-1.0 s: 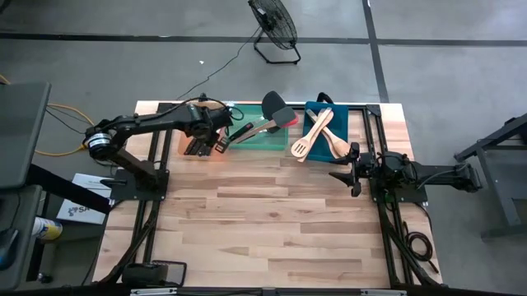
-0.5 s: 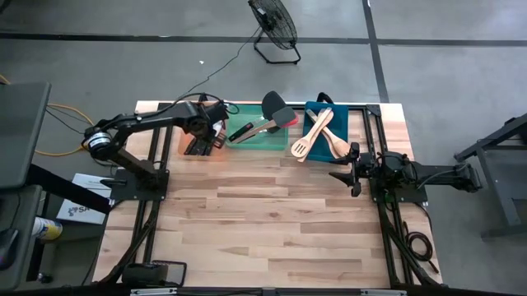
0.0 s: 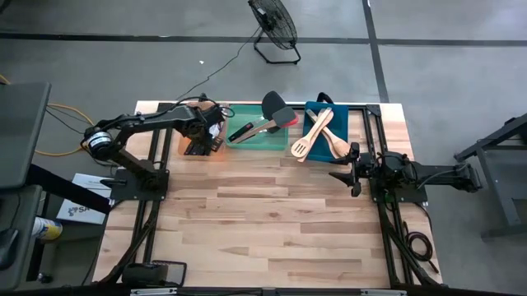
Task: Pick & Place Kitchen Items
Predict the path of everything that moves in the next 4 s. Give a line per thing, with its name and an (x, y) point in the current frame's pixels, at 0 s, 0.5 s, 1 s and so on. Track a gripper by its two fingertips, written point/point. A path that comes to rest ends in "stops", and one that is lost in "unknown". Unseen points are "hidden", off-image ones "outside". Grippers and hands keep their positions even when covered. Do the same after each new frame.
robot's left gripper: (201, 138)/(205, 140) (199, 139)/(202, 141) (199, 138)/(205, 142) (228, 143)/(228, 143) (246, 169)/(246, 169) (225, 181)/(225, 181) (209, 184)/(209, 184) (210, 168)/(210, 168) (210, 166)/(210, 166)

